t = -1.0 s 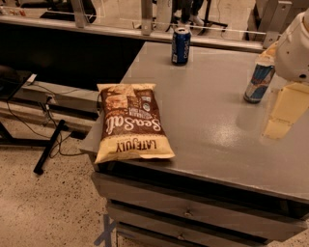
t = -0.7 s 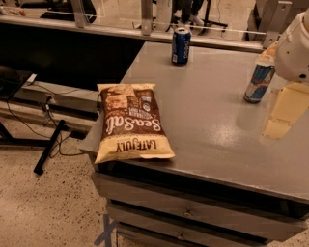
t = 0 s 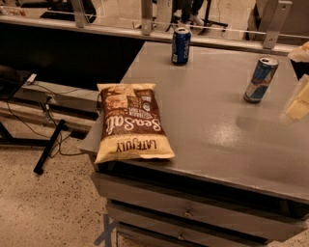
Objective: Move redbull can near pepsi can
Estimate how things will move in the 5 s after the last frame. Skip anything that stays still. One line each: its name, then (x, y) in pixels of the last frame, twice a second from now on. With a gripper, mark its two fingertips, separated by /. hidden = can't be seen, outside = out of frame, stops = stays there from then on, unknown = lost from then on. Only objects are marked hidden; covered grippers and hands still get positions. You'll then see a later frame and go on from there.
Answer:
Red Bull can: (261, 80) (261, 80) (261, 80) (261, 80) (261, 80) (260, 79) (259, 79) (255, 75) (235, 52) (214, 35) (204, 29)
robot gripper with yellow fingers: (284, 120)/(289, 55) (274, 104)/(294, 55) (267, 91)/(295, 54) (256, 87)/(277, 61) (251, 82)/(271, 62) (251, 71)/(264, 58) (250, 67)/(261, 58) (247, 63)/(257, 54) (228, 41)/(237, 33) (208, 22)/(216, 16) (195, 17)/(203, 11)

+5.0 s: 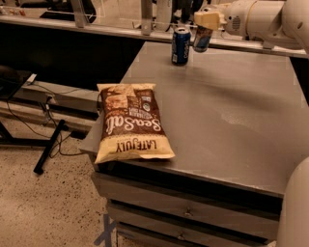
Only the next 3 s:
Red Bull can: (204, 29) (200, 37) (198, 42) (197, 47) (196, 51) stops
robot gripper with yellow fingers: (195, 17)/(203, 11) (191, 25)/(199, 19) (187, 32)/(196, 24) (183, 39)/(195, 28) (179, 46)/(194, 32) (183, 48)/(200, 31) (200, 46)/(216, 31)

